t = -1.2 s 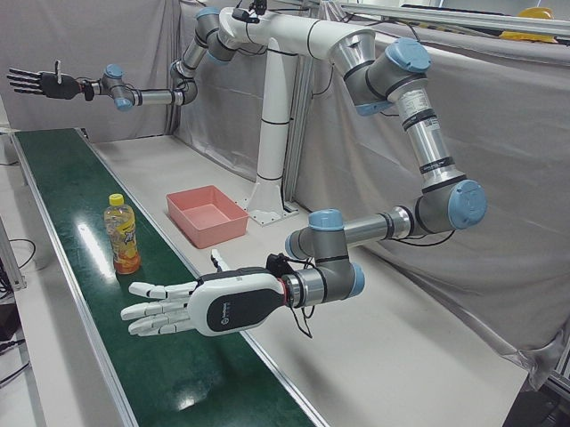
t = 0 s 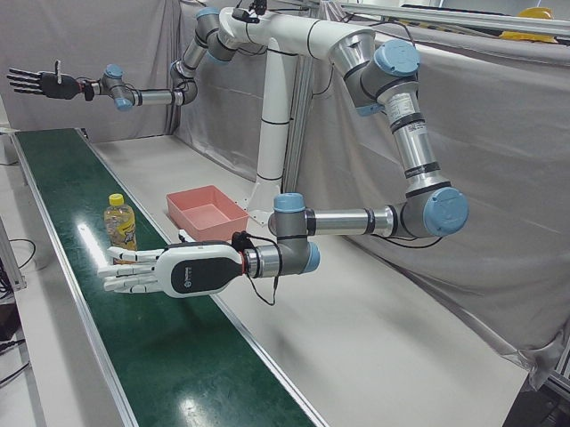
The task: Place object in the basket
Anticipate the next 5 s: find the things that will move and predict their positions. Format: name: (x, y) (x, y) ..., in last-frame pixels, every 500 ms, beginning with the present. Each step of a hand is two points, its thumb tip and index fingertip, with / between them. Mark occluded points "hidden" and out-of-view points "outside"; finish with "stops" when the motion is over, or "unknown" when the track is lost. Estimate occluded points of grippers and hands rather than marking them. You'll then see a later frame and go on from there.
yellow-capped drink bottle: (122, 236) (122, 236) (122, 236) (121, 234) (122, 231) (128, 225) (150, 206) (171, 187) (199, 186) (214, 193) (217, 201)
right robot hand: (182, 231)/(109, 251) (169, 222)/(94, 241) (157, 213)/(79, 232) (148, 205)/(83, 220) (142, 201)/(95, 211) (139, 201)/(106, 205) (159, 184)/(131, 188) (180, 168)/(156, 170) (205, 170)/(184, 172) (222, 172)/(195, 179) (230, 170)/(191, 187)

